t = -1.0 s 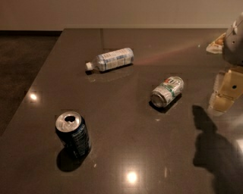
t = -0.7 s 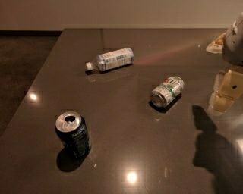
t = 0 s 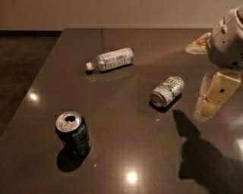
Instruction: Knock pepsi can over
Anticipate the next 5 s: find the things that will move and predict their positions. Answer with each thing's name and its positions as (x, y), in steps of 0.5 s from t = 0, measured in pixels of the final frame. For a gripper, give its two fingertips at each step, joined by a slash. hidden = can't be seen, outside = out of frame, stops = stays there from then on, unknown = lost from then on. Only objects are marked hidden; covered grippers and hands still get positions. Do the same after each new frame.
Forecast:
blue Pepsi can: (74, 135) (74, 135) (74, 135) (74, 135) (74, 135) (74, 135) (74, 135) (74, 135) (81, 128) (100, 118) (119, 107)
robot gripper: (200, 118)/(187, 50) (169, 141)/(154, 64) (136, 164)/(123, 81) (109, 175)/(101, 88) (89, 178)/(87, 93) (74, 175)/(76, 97) (63, 167)/(66, 104) (65, 153)/(67, 113) (73, 142)/(74, 109) (94, 129)/(93, 100) (115, 117)/(113, 91)

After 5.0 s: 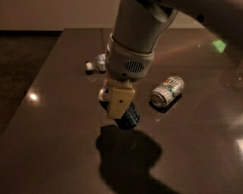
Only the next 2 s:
blue Pepsi can: (119, 107) (131, 105) (136, 106) (138, 108) (138, 108)
robot gripper: (115, 117)/(113, 91) (127, 114)/(125, 90) (130, 116)/(129, 93) (132, 118)/(130, 95) (132, 119)/(130, 96)

